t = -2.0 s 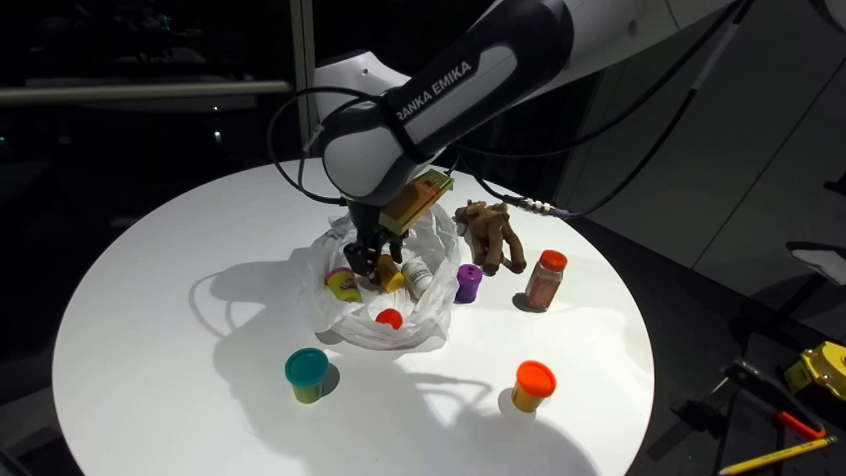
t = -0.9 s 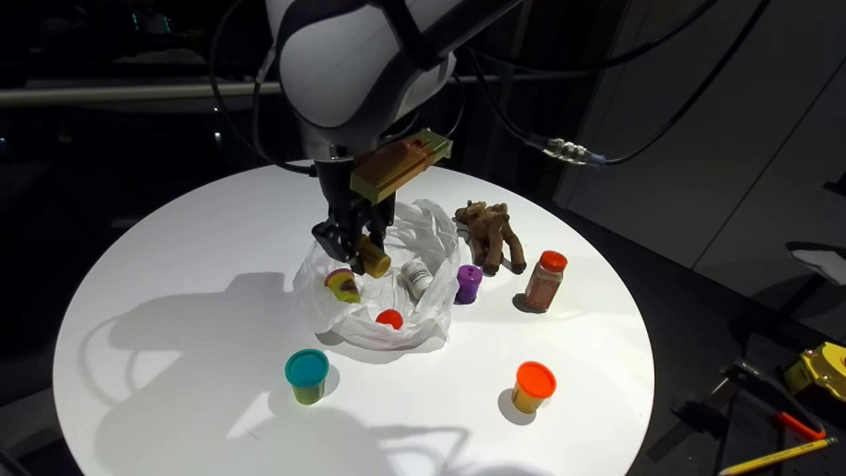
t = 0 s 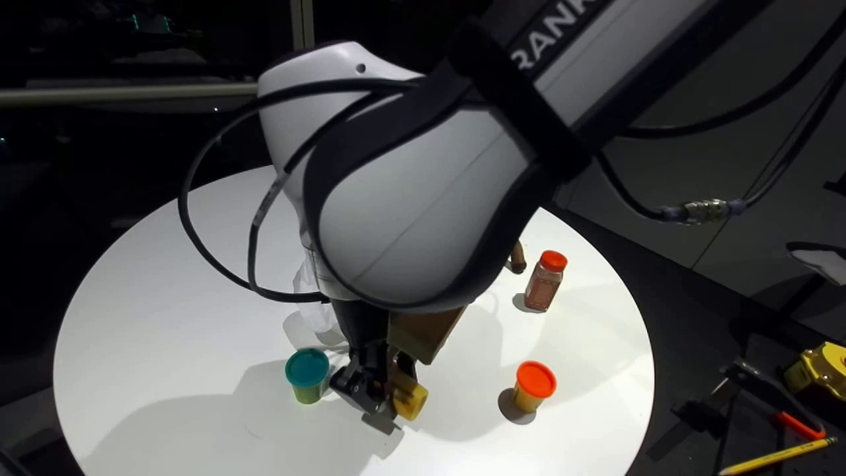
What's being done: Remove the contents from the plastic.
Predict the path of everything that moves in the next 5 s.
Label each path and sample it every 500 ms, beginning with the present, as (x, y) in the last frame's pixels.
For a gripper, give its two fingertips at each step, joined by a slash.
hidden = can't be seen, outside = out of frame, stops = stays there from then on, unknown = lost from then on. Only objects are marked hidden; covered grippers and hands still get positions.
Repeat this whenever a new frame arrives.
yellow play-doh tub with yellow lid: (400, 393) (389, 413) stops
yellow-green play-doh tub with purple lid: hidden hidden hidden (344, 286) (344, 286) (344, 286) (344, 286) (345, 286) (345, 288) (346, 284) (364, 275)
gripper: (408, 383)/(389, 412) (403, 387)/(377, 427) (391, 351)/(348, 403) (380, 280)/(328, 309) (381, 258)/(329, 275) (381, 276)/(331, 294) (378, 270)/(328, 285) (383, 268)/(334, 282) (381, 286)/(334, 301) (360, 288)/(337, 295) (359, 274)/(335, 281)

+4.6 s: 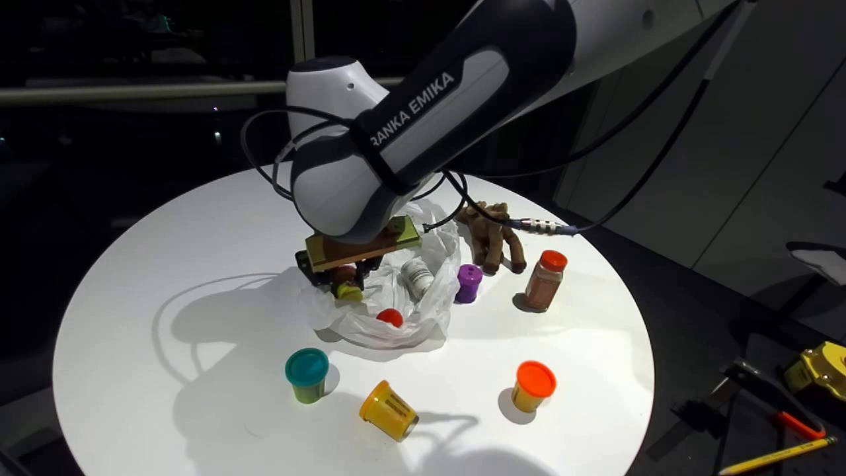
yellow-green play-doh tub with purple lid: (346, 283) (368, 273) (389, 263) (438, 305) (481, 359) (457, 388) (451, 425) (447, 420) stops
gripper: (359, 288)/(336, 295) (358, 266)/(334, 272) (382, 241)/(355, 247) (450, 306)/(422, 319) (488, 347)/(463, 363) (460, 386)/(439, 407) (457, 416)/(438, 441) (463, 384)/(425, 426) (421, 257)/(367, 282) (415, 206)/(366, 221) (416, 237)/(377, 258)

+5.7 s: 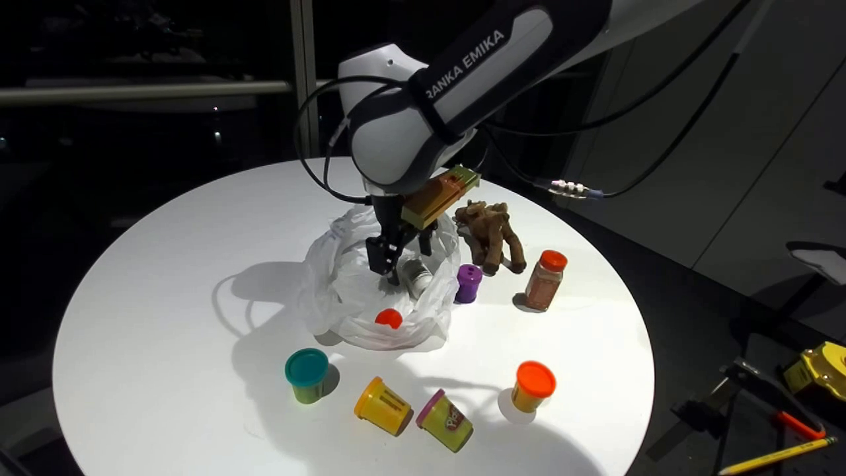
small white bottle: (418, 278) (416, 263) (414, 249) (421, 241) (446, 246) (480, 284) (495, 297) (508, 307) (512, 305) (508, 320) (503, 321)
gripper: (426, 256)/(397, 284) (421, 269)/(403, 287) (416, 249)/(399, 264) (412, 215)/(391, 229) (448, 227)/(422, 239) (494, 268)/(464, 274) (516, 286)/(484, 287) (524, 292)/(494, 296) (525, 286)/(496, 292) (532, 274)/(482, 287) (504, 251)/(456, 269)

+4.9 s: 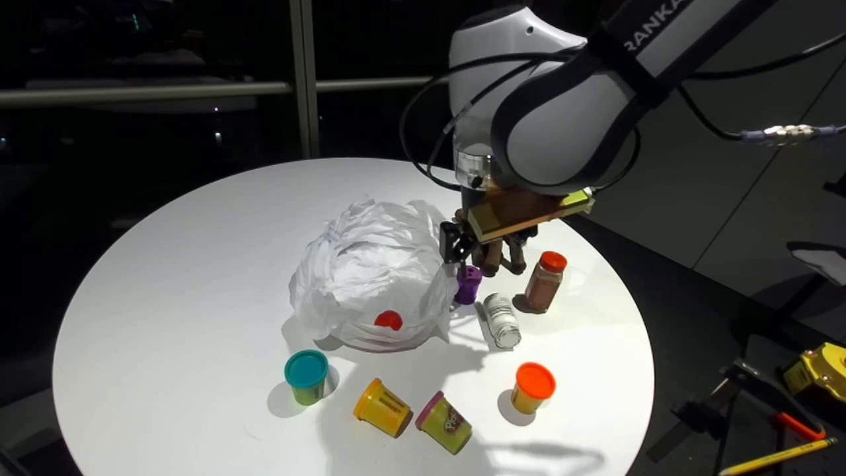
red toy strawberry: (389, 320) (389, 320) (389, 320) (389, 320) (389, 320) (390, 321) (391, 323) (388, 315) (382, 297) (403, 260) (452, 296)
gripper: (513, 258)/(465, 275) (440, 210)/(392, 241) (405, 225)/(375, 265) (411, 251)/(393, 290) (406, 276)/(390, 316) (409, 292)/(394, 333) (407, 303)/(395, 338) (400, 312)/(392, 332) (397, 288)/(387, 307) (413, 242)/(399, 259) (469, 286)/(455, 308)

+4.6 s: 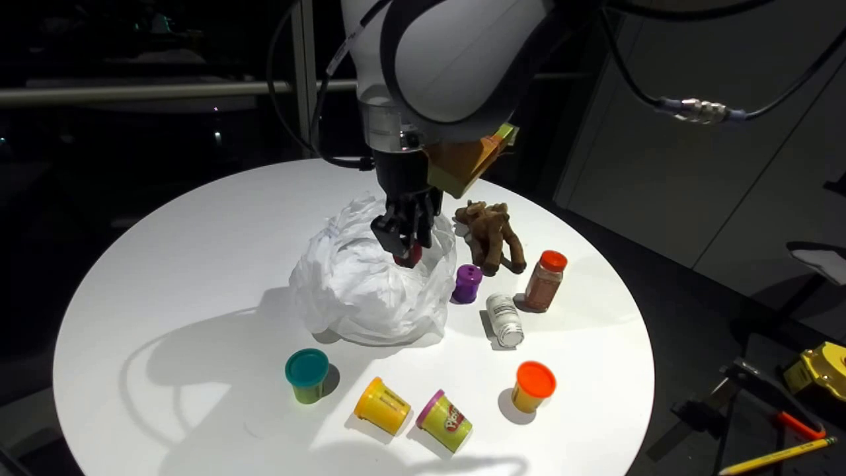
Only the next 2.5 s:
red toy strawberry: (407, 253) (462, 305) (485, 345) (488, 347) stops
gripper: (423, 246)/(408, 263) (481, 297)/(468, 321) (501, 335)/(490, 360) (484, 339)/(475, 362) (485, 262)/(468, 298) (480, 232)/(454, 271)

